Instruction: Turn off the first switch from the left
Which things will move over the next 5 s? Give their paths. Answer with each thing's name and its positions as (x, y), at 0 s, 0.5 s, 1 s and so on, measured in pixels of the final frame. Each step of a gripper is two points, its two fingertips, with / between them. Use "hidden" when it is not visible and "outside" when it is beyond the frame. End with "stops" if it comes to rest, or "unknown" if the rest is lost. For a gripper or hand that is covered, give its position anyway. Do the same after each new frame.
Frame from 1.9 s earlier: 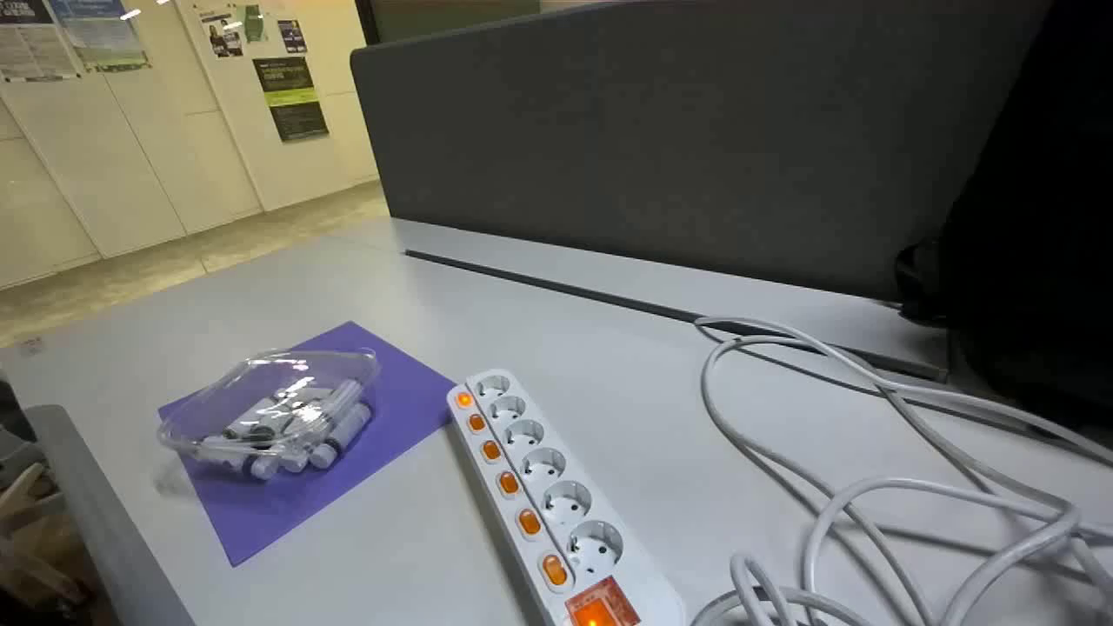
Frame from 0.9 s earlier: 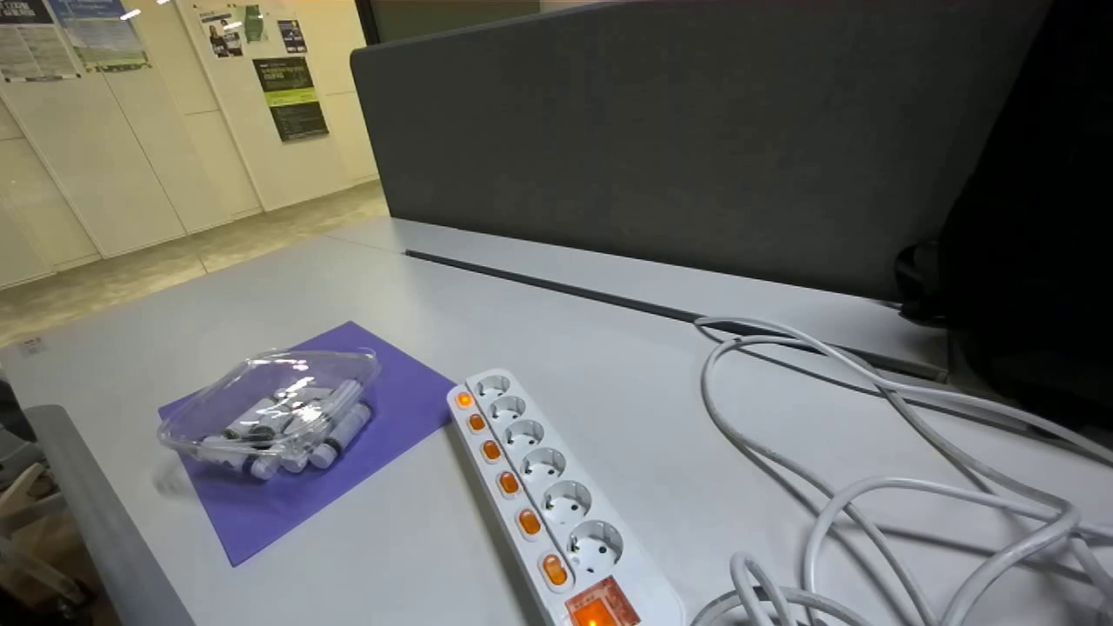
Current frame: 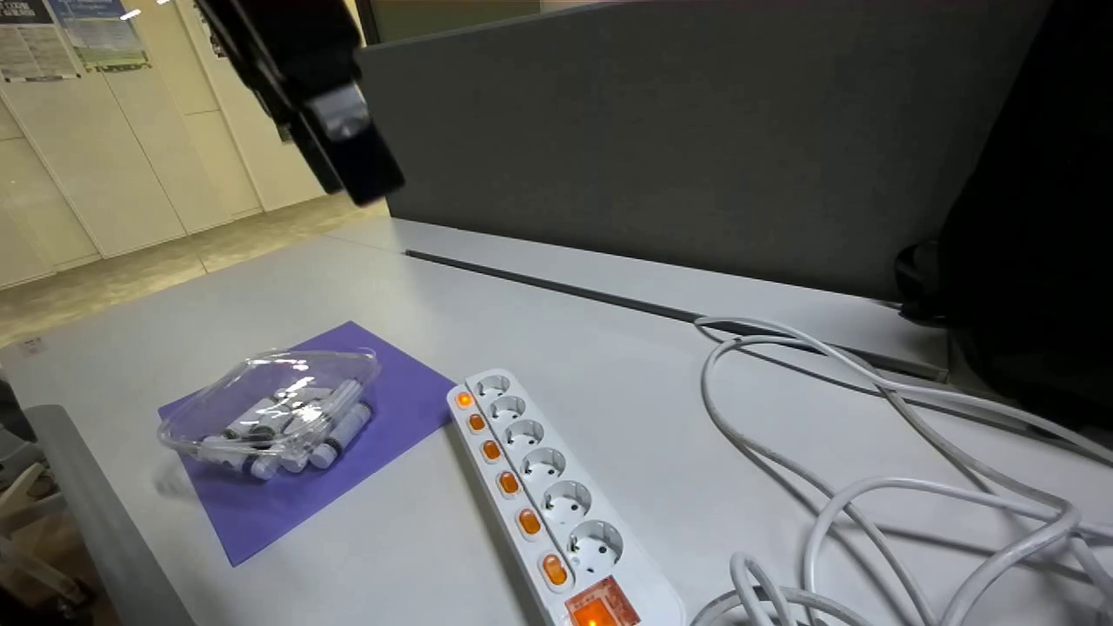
gripper: (384, 190)/(348, 186) (459, 319)/(415, 281) (474, 368)/(437, 332) (475, 387)/(460, 374) (480, 378)/(479, 378) (464, 406)/(463, 406) (461, 401)/(461, 400) (457, 393)/(456, 393) (461, 395)/(461, 395) stops

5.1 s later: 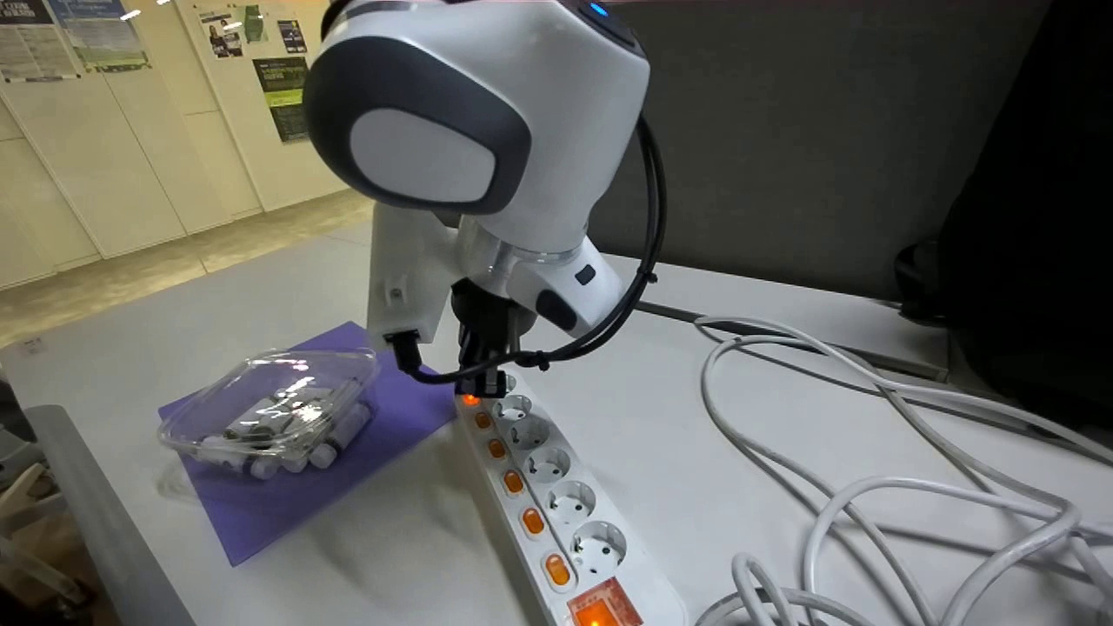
gripper: (466, 394)/(466, 394) (459, 397)/(459, 397) (456, 397)/(456, 396) (446, 385)/(446, 384) (451, 388)/(451, 387) (454, 388)/(454, 388) (456, 390)/(456, 389) (456, 397)/(456, 396) (456, 404)/(456, 403) (464, 411)/(464, 410) (466, 415)/(466, 415)

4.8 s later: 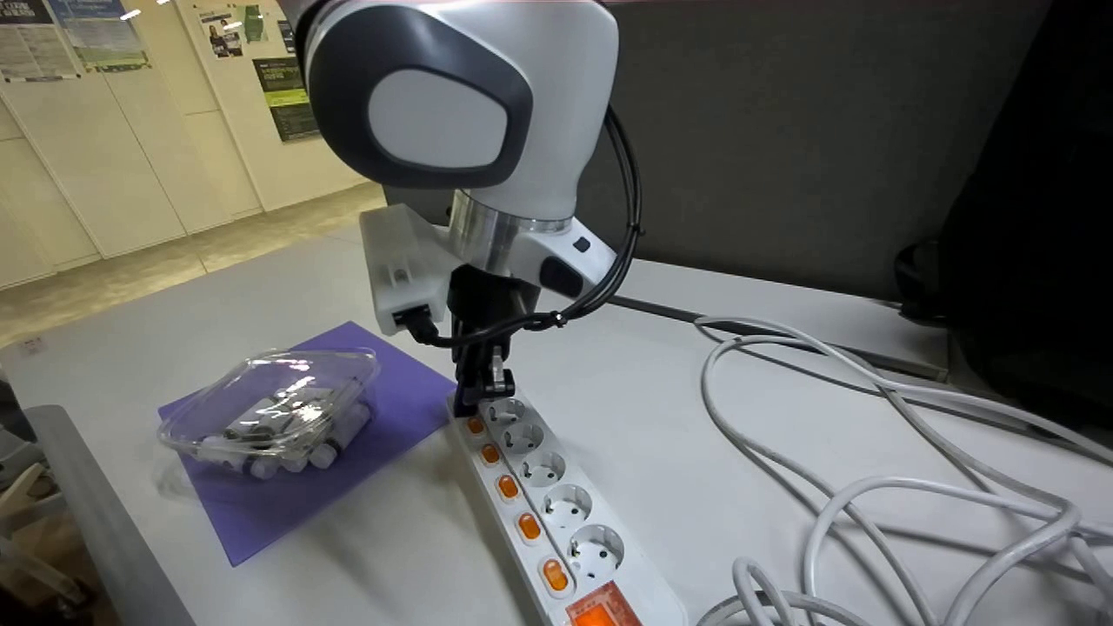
gripper: (466, 416)/(466, 415) (467, 409)/(467, 408) (463, 379)/(463, 379) (459, 378)/(459, 377) (456, 391)/(456, 390) (461, 389)/(461, 389) (461, 390)/(461, 389) (468, 393)/(468, 392) (472, 398)/(472, 397) (472, 399)/(471, 399) (458, 392)/(457, 391)

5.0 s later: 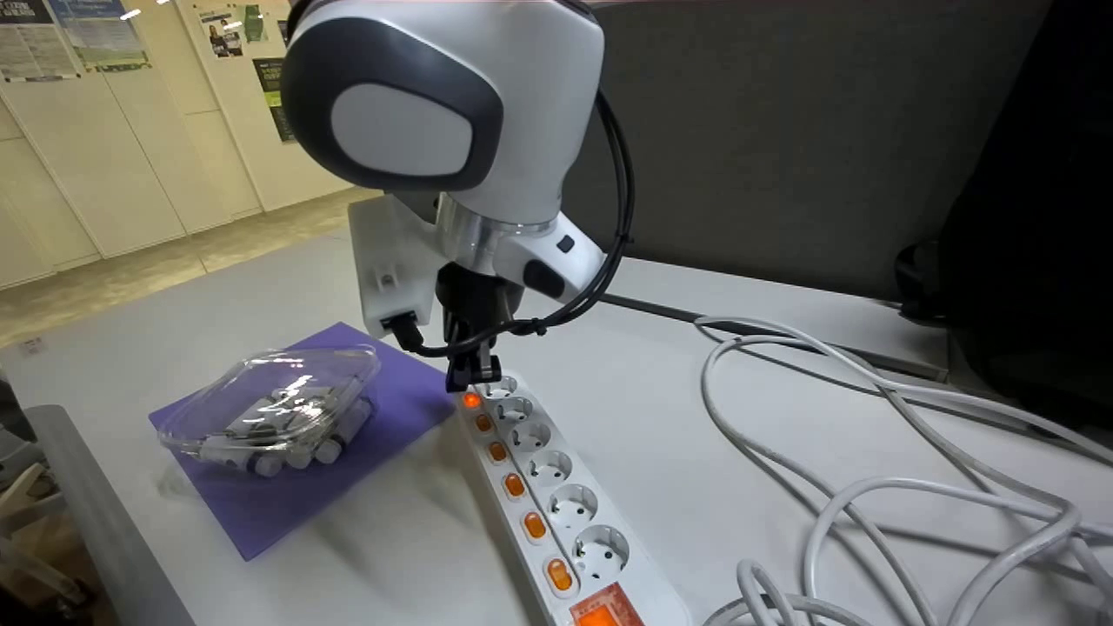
gripper: (458, 392)/(457, 391) (450, 383)/(450, 383) (455, 415)/(455, 415) (458, 411)/(457, 411) (462, 398)/(462, 397) (463, 384)/(463, 384) (463, 386)/(462, 385) (458, 382)/(458, 382) (433, 382)/(433, 381) (303, 334)/(302, 333) (356, 331)/(351, 328)

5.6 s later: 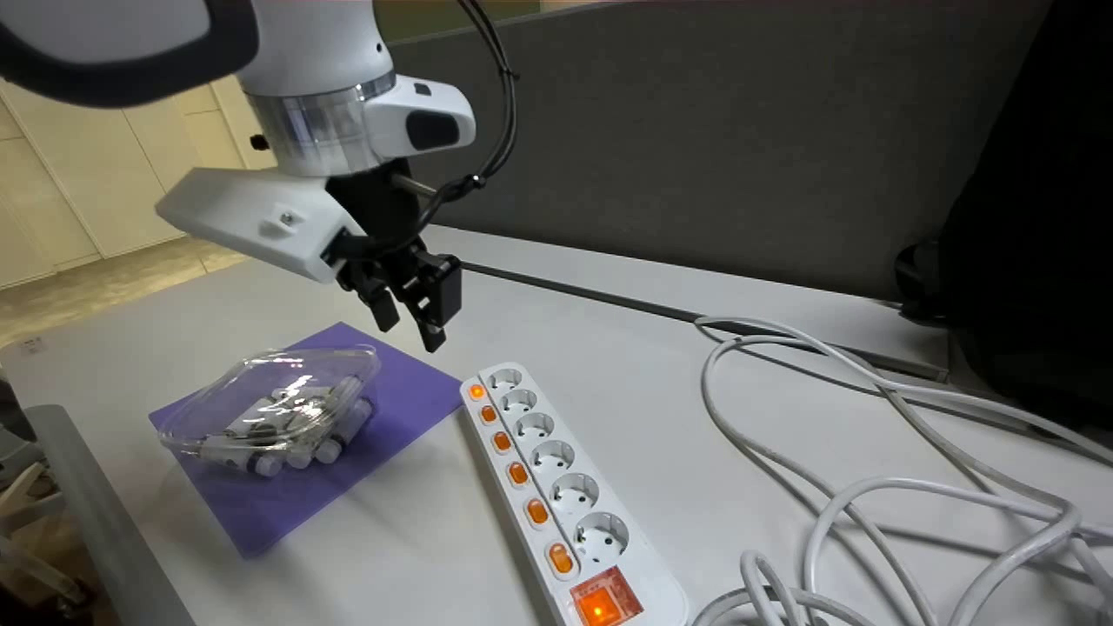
gripper: (432, 344)/(391, 327) (492, 389)/(446, 375) (470, 374)/(462, 371) (463, 373)/(462, 373) (465, 380)/(465, 380) (470, 382)/(470, 382) (483, 380)/(482, 380) (496, 381)/(496, 380) (501, 379)/(501, 379) (489, 378)/(489, 378) (485, 382)/(484, 381)

